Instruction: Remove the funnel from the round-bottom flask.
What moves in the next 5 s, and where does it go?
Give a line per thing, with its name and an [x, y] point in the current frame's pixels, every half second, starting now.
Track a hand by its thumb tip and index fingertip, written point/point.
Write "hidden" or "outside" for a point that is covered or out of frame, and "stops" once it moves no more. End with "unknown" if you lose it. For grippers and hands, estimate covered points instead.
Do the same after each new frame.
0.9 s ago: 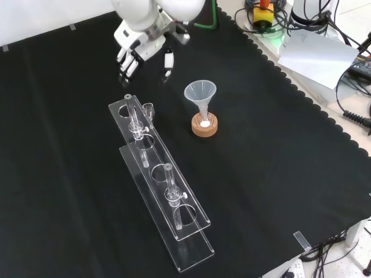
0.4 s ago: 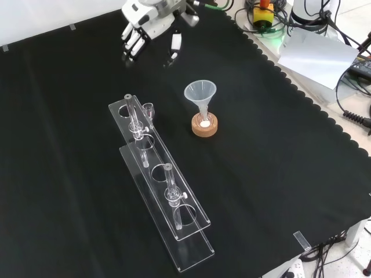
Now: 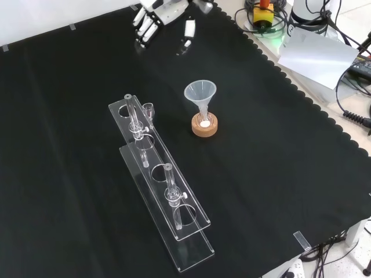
white five-fingered robot hand: [179, 54]/[140, 52] [208, 56]/[165, 57] [219, 64]/[171, 69] [223, 72]/[173, 80] [225, 78]/[175, 88] [227, 84]/[176, 96] [229, 90]/[176, 104] [226, 91]/[176, 105] [225, 93]/[177, 109] [220, 94]/[179, 108] [221, 93]/[184, 102]

